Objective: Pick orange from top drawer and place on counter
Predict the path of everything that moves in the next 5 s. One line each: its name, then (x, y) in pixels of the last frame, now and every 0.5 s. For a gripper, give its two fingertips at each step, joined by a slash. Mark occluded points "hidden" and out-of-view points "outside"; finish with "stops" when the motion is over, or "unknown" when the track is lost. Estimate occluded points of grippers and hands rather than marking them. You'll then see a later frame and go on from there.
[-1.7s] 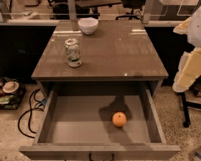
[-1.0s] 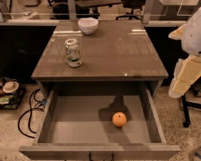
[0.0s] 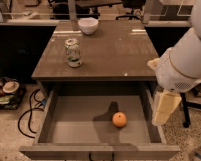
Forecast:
robot gripper: (157, 123)/(148, 64) (140, 130)/(135, 75) (133, 132)/(131, 79) (124, 134)/(125, 84) (119, 137)/(122, 91) (117, 138)/(122, 95) (118, 134)/(122, 94) (119, 134)/(123, 94) (118, 135)/(122, 97) (119, 136)/(122, 100) (120, 136)/(124, 101)

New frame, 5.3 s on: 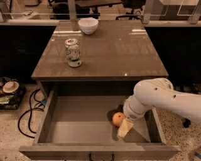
orange: (119, 119) (119, 119) (119, 119) (119, 120) (119, 120) (119, 119) (119, 116) (122, 111) (125, 105) (128, 95) (128, 83)
robot gripper: (120, 136)/(125, 102) (119, 136)/(124, 103) (117, 131)/(121, 108) (117, 128)/(119, 112) (117, 129)/(119, 112) (117, 128)/(119, 111) (117, 125)/(119, 108) (120, 120)/(122, 102) (122, 115)/(125, 96) (125, 105)/(128, 86) (125, 92)/(128, 75)

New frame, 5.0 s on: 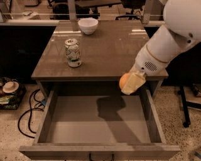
orange: (128, 83) (127, 67) (126, 60) (125, 57) (124, 55) (122, 54) (121, 54) (123, 52) (125, 49) stops
robot gripper: (125, 92)/(128, 75) (122, 76)/(126, 60) (121, 68)/(125, 53) (120, 64)/(125, 50) (119, 61)/(124, 49) (118, 59)/(123, 48) (116, 59)/(121, 49) (118, 56)/(123, 46) (120, 54)/(125, 44) stops

